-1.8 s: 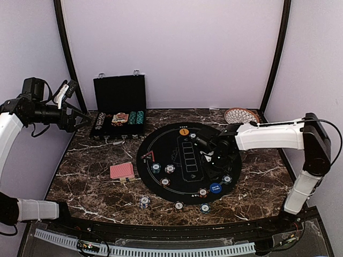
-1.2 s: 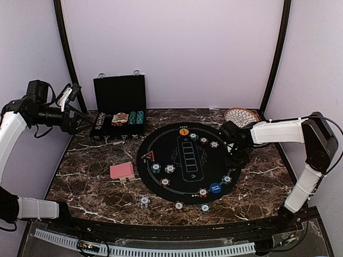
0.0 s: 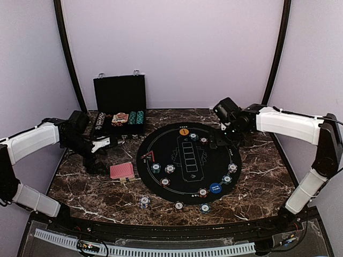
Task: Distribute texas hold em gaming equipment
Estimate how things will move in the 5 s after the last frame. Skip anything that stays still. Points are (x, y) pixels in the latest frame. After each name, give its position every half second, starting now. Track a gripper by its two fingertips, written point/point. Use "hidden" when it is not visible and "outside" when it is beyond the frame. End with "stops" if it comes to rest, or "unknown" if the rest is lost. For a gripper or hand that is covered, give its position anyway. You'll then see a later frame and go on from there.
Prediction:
red-backed card deck: (122, 171) (122, 171) (122, 171) (122, 171) (122, 171) (122, 170) (122, 169) (122, 163) (123, 154) (128, 153) (131, 153)
robot's left gripper: (107, 155)/(108, 173) (112, 162)/(112, 181) (115, 162)/(115, 181) (116, 165)/(116, 183) (117, 163)/(118, 181) (116, 165)/(117, 180) (116, 165)/(117, 178) (116, 163)/(117, 176) (117, 152)/(119, 165) (123, 150)/(124, 164) (126, 149)/(127, 164)
robot's right gripper: (210, 145)/(231, 143) (177, 145)/(200, 142) (166, 145)/(189, 144) (166, 149)/(188, 148) (166, 151)/(188, 150) (167, 151)/(187, 150) (167, 152)/(185, 152) (164, 153)/(182, 153) (146, 151)/(162, 156) (135, 152)/(147, 160) (132, 152)/(139, 159)

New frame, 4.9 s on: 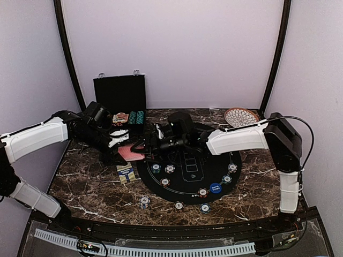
red-backed card deck: (130, 153) (133, 154) (133, 155) (134, 157) (132, 163) (131, 174) (131, 173) (131, 173) (130, 173) (130, 172) (127, 174)
face-up court card: hidden hidden hidden hidden hidden (91, 177) (63, 189) stops
red-backed playing card: hidden hidden hidden hidden hidden (165, 185) (173, 187) stops
bunch of red-backed cards: hidden hidden hidden hidden hidden (107, 183) (92, 193) stops
robot's left gripper: (125, 150)/(126, 164) (127, 151)/(128, 166) (133, 147)/(133, 167) (137, 148)/(136, 169) (135, 150)/(135, 167) (135, 150)/(135, 165) (124, 147)/(125, 168) (115, 161)/(113, 182) (117, 160)/(114, 181) stops
robot's right gripper: (132, 150)/(141, 158) (133, 152)/(136, 155) (134, 155)/(135, 157) (133, 157)/(135, 159) (132, 154)/(134, 158) (130, 152)/(135, 159) (138, 160)/(147, 167) (138, 165)/(151, 172) (134, 170)/(147, 176) (132, 171)/(146, 177) (128, 169)/(139, 175)

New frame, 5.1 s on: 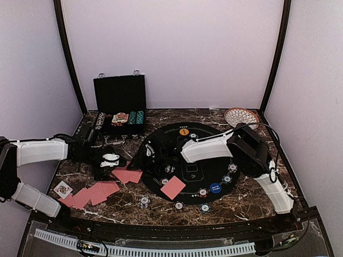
robot's left gripper: (117, 158)/(114, 179) (120, 161)/(115, 182) (124, 159)/(118, 179) (125, 163)/(121, 178) (126, 164)/(123, 178) (127, 163)/(126, 175) (127, 161)/(124, 179) (125, 160)/(120, 179) (126, 160)/(121, 179) (129, 161)/(124, 181) (128, 163)/(124, 180)
robot's right gripper: (128, 169)/(138, 175) (132, 171)/(136, 174) (132, 170)/(137, 173) (130, 167)/(135, 171) (130, 165)/(134, 168) (128, 167)/(129, 169) stops

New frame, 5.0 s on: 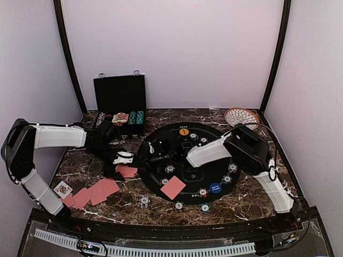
red-backed card deck: (126, 170) (128, 168) (130, 165) (131, 165) (132, 166) (133, 167) (133, 165) (133, 162) stops
robot's left gripper: (128, 164)/(124, 180) (127, 163)/(124, 178) (127, 160)/(125, 174) (133, 154)/(129, 174) (135, 157)/(129, 177) (123, 151)/(118, 172) (128, 154)/(123, 175) (135, 153)/(130, 173) (134, 151)/(130, 171) (135, 153)/(131, 172) (134, 155)/(131, 170)
robot's right gripper: (130, 166)/(130, 167) (130, 165)/(131, 166) (131, 161)/(131, 162) (132, 161)/(132, 161) (133, 162)/(134, 163) (137, 165)/(137, 165) (136, 163)/(137, 164) (133, 158)/(133, 158) stops

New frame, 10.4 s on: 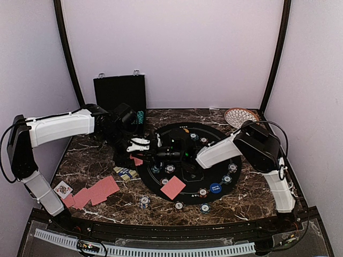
red-backed card deck: (136, 159) (136, 157) (135, 154) (137, 151) (135, 152) (133, 153) (133, 153) (134, 153) (133, 155) stops
robot's left gripper: (136, 154)/(134, 168) (135, 153)/(134, 167) (133, 143)/(132, 165) (126, 135)/(126, 160) (131, 143)/(129, 167) (135, 141)/(134, 164) (134, 145)/(133, 162) (133, 147)/(132, 162) (132, 144)/(132, 166) (133, 147)/(132, 167) (132, 151)/(131, 168)
robot's right gripper: (133, 155)/(134, 156) (133, 154)/(134, 155) (133, 151)/(134, 152) (141, 147)/(142, 148) (138, 148)/(139, 149) (134, 148)/(135, 148) (135, 148)/(135, 149) (134, 149)/(135, 151) (131, 152)/(131, 153) stops

